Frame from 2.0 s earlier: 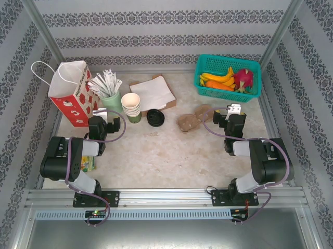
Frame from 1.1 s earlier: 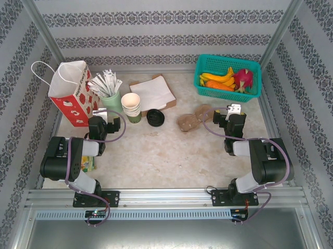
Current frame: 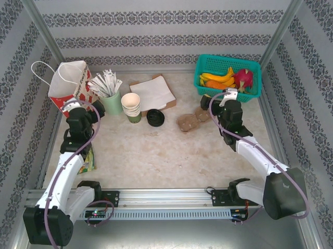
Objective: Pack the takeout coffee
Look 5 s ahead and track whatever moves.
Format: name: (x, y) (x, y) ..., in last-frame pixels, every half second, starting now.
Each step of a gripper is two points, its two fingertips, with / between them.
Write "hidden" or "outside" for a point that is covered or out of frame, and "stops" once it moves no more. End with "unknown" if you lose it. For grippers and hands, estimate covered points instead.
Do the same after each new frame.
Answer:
green paper cup: (132, 105) (132, 105) (132, 105) (132, 105) (132, 105) (128, 101) (124, 98) (124, 93) (127, 90) (143, 110) (155, 128)
robot's left gripper: (79, 112)/(96, 103) (103, 106)/(118, 99) (116, 105)/(126, 103) (120, 103)/(124, 102) (122, 102)/(122, 102) (117, 98)/(117, 98) (114, 98)/(114, 97) (113, 93)/(113, 93) (113, 88)/(113, 88) (133, 110)/(134, 110) (147, 126)/(147, 126)
robot's right gripper: (206, 96)/(224, 99) (185, 93)/(201, 96) (171, 101)/(186, 97) (167, 101)/(183, 95) (166, 101)/(182, 94) (165, 100)/(181, 93) (163, 100)/(179, 93) (156, 105)/(169, 95) (157, 103)/(171, 95) (166, 107)/(179, 109) (171, 116)/(183, 123)

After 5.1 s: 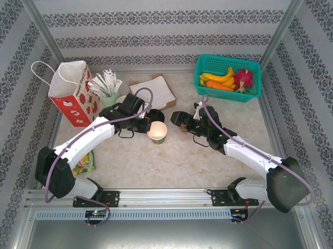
green paper cup: (158, 132) (160, 139) (163, 142) stops
robot's left gripper: (149, 127)/(149, 127) (153, 133)/(153, 133) (155, 135)/(156, 135) (150, 129)/(158, 132) (130, 120)/(147, 116) (134, 119)/(150, 114) (131, 122)/(147, 117) (132, 123)/(147, 118) (132, 122)/(148, 117) (132, 124)/(148, 119) (131, 125)/(147, 120)
robot's right gripper: (172, 117)/(183, 123) (172, 117)/(183, 124) (166, 115)/(177, 122) (161, 114)/(173, 119) (159, 110)/(169, 109) (158, 114)/(165, 111) (158, 116)/(161, 114) (158, 113)/(162, 110) (158, 115)/(162, 112) (157, 114)/(160, 111) (158, 114)/(159, 113)

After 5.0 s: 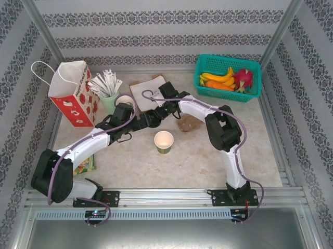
black plastic lid: (153, 118) (153, 116) (153, 114) (154, 113) (158, 108) (165, 99) (168, 95) (168, 94) (165, 97) (161, 101) (160, 106)
robot's left gripper: (131, 125)/(147, 120) (135, 120)/(150, 116) (140, 113)/(150, 111) (147, 112)/(149, 112) (151, 107)/(152, 107) (160, 95)/(161, 95) (163, 91)/(163, 91) (163, 90)/(164, 90) (143, 88)/(153, 89) (135, 87)/(146, 88) (137, 94)/(147, 99)
robot's right gripper: (158, 114)/(159, 113) (158, 107)/(159, 107) (161, 109)/(162, 108) (160, 110)/(161, 109) (166, 102)/(179, 102) (166, 98)/(175, 102) (167, 94)/(170, 95) (167, 94)/(169, 95) (173, 93)/(176, 90) (162, 101)/(162, 98) (159, 105)/(157, 103)

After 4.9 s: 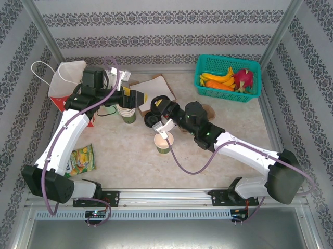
black plastic lid: (160, 105) (157, 108) (155, 108) (154, 109) (152, 108) (148, 106) (149, 113) (154, 126) (159, 137) (162, 139) (163, 139)
robot's left gripper: (135, 93)/(147, 97) (142, 102)/(148, 105) (145, 106)/(148, 108) (145, 107)/(148, 109) (148, 107)/(148, 107) (141, 104)/(142, 104) (137, 111)/(137, 111) (148, 125)/(149, 125) (152, 137)/(152, 137) (156, 137)/(156, 137) (157, 137)/(157, 137)
robot's right gripper: (159, 105)/(158, 103) (155, 108)/(153, 106) (153, 109)/(151, 108) (151, 109)/(149, 108) (151, 109)/(149, 108) (159, 118)/(155, 102) (171, 112)/(192, 105) (176, 119)/(192, 124) (171, 128)/(182, 136) (165, 131)/(175, 138) (163, 131)/(173, 138)

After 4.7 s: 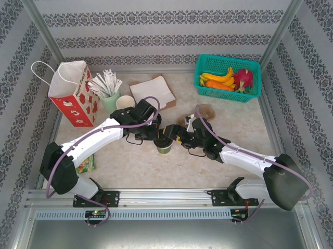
robot's right gripper: (164, 131)/(174, 138) (163, 132)/(173, 139) (163, 132)/(173, 139) (161, 133)/(171, 139) (170, 128)/(180, 135) (176, 137)/(180, 140) (175, 138)/(177, 139) (175, 138)/(176, 139) (175, 139)/(177, 140) (176, 132)/(182, 135) (173, 129)/(177, 133)

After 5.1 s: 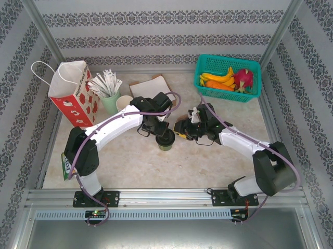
robot's right gripper: (173, 130)/(177, 134) (170, 133)/(174, 136) (163, 129)/(167, 132) (160, 130)/(163, 132) (163, 129)/(168, 133) (171, 128)/(182, 134) (171, 137)/(180, 139) (167, 140)/(176, 142) (164, 139)/(173, 139) (162, 140)/(172, 138) (162, 140)/(171, 137)

